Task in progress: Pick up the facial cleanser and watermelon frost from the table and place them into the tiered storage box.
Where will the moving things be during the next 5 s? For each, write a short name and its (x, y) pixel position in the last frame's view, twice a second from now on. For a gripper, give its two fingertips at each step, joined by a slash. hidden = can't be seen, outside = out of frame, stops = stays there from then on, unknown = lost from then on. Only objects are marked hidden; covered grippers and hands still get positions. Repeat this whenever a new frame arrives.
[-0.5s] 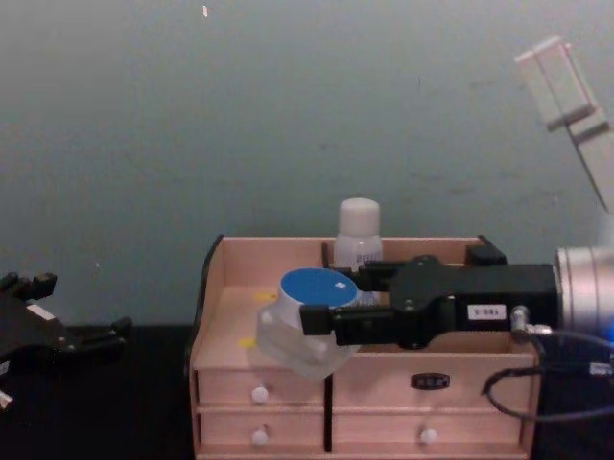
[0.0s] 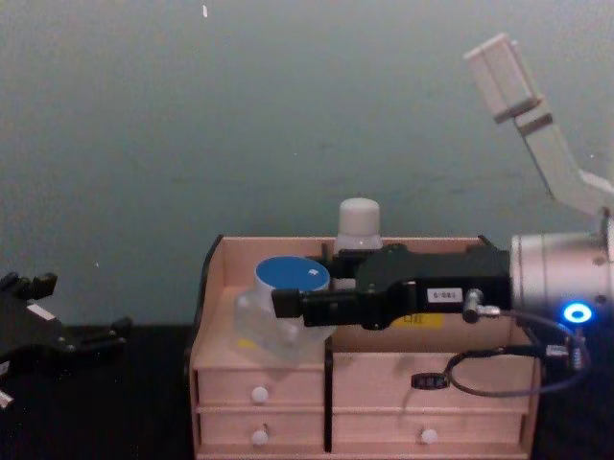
clear jar with blue lid: (285, 310) (276, 311) (267, 312) stops
robot's right gripper: (279, 301)/(306, 270) (263, 293)/(292, 265) (253, 301)/(283, 274) (251, 302)/(282, 277) (251, 300)/(282, 276) (251, 300)/(282, 276) (247, 306)/(289, 273) (247, 306)/(289, 272) (255, 262)/(300, 227) (313, 269)/(353, 229) (471, 334)/(508, 286)

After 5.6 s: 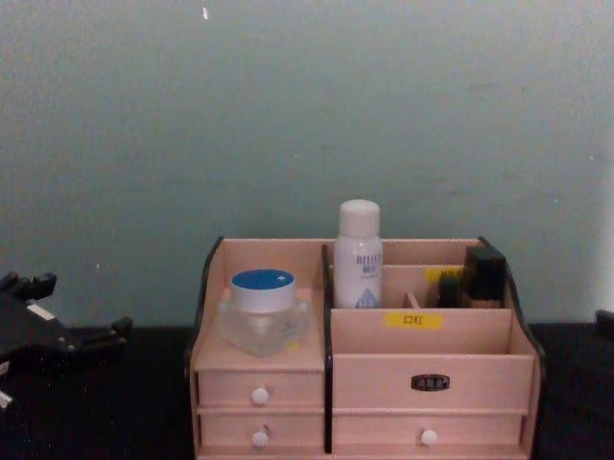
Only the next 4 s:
robot's right gripper: (604, 321)/outside outside (603, 374)/outside stops

